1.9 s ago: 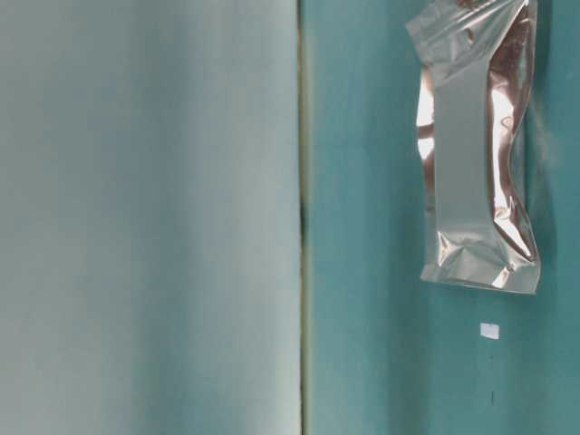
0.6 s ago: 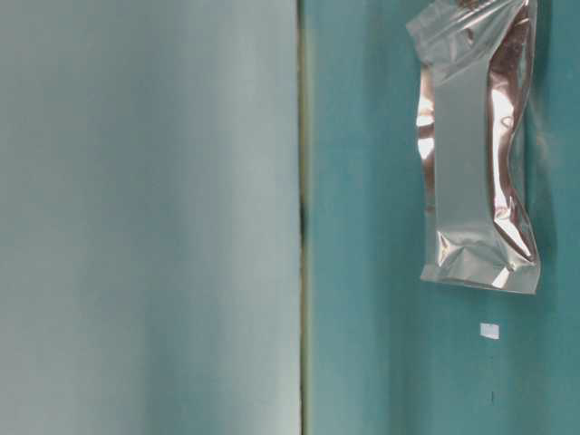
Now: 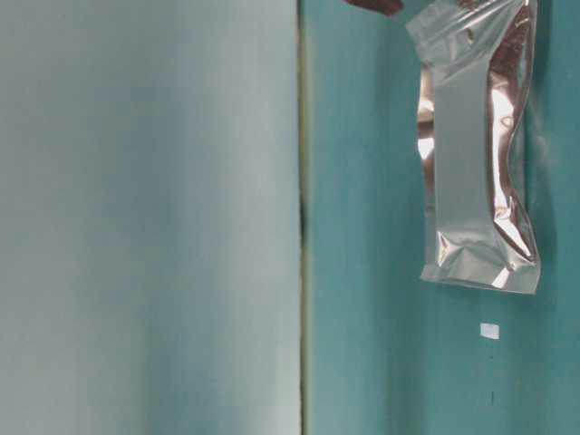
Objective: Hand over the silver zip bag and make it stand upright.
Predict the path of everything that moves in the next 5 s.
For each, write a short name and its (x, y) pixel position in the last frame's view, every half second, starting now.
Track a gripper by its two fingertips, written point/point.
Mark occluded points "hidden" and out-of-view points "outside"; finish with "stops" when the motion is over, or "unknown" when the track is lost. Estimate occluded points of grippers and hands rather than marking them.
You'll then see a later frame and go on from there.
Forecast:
silver zip bag: (477, 143) (477, 143) (477, 143) (477, 143) (439, 133) (375, 116) (321, 86) (306, 128) (291, 128) (294, 141) (302, 149)
left gripper: (401, 9)/(440, 0) (447, 44)/(471, 7) (453, 59)/(479, 19) (469, 51)/(482, 35) (410, 53)/(415, 50) (300, 66)/(301, 62) (211, 67)/(209, 63) (196, 122)/(194, 119) (196, 132)/(194, 130) (200, 143)/(198, 140) (208, 150)/(207, 148)
right gripper: outside outside outside outside outside outside outside outside (188, 404)/(184, 403) (219, 349)/(215, 348) (232, 316)/(229, 314)

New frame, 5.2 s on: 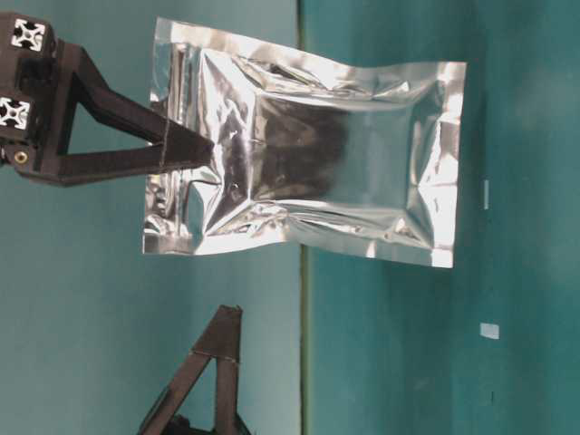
silver zip bag: (306, 150) (312, 155) (317, 161) (322, 167) (334, 169) (339, 170) (337, 172) stops
left gripper: (213, 152)/(211, 150) (218, 159)/(216, 156) (227, 164)/(225, 161) (237, 169)/(235, 167) (249, 170)/(248, 167) (259, 173)/(257, 170) (258, 177)/(256, 175) (260, 180)/(258, 182) stops
right gripper: (232, 308)/(229, 307) (236, 299)/(233, 299) (287, 294)/(270, 292) (337, 289)/(305, 286) (342, 303)/(309, 298) (354, 308)/(318, 303) (356, 308)/(320, 303) (366, 295)/(328, 291) (405, 251)/(361, 251) (433, 206)/(393, 212) (428, 186)/(399, 193)

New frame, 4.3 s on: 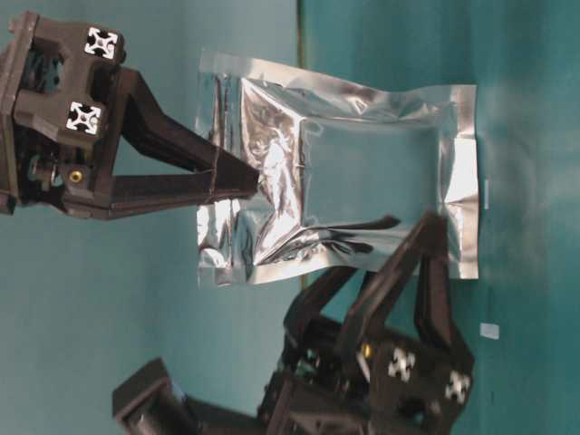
silver zip bag: (338, 174) (338, 174) (337, 175) (337, 175) (336, 175) (334, 175) (334, 178) (334, 179) (334, 181) (334, 183) (334, 186)
left gripper: (259, 181)/(257, 183) (260, 181)/(257, 185) (260, 180)/(257, 186) (250, 173)/(246, 183) (203, 142)/(196, 159) (156, 111)/(146, 135) (125, 32)/(123, 67) (98, 24)/(102, 57) (95, 24)/(100, 57) stops
right gripper: (436, 215)/(390, 220) (430, 194)/(397, 201) (424, 174)/(403, 182) (419, 158)/(409, 168) (419, 158)/(408, 168) (418, 159)/(408, 169) (418, 162)/(408, 172) (418, 162)/(408, 172) (418, 165)/(408, 175) (419, 168)/(409, 177) (420, 170)/(409, 179)

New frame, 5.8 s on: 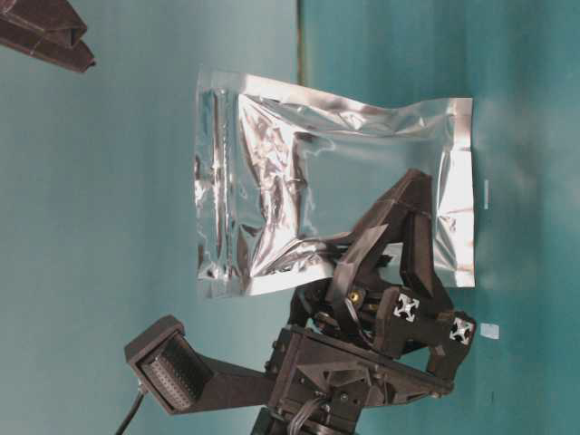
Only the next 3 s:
left gripper: (85, 30)/(93, 63) (89, 29)/(97, 62) (93, 27)/(101, 61) (95, 27)/(103, 61) (95, 25)/(103, 59) (95, 20)/(103, 56) (94, 15)/(103, 53)

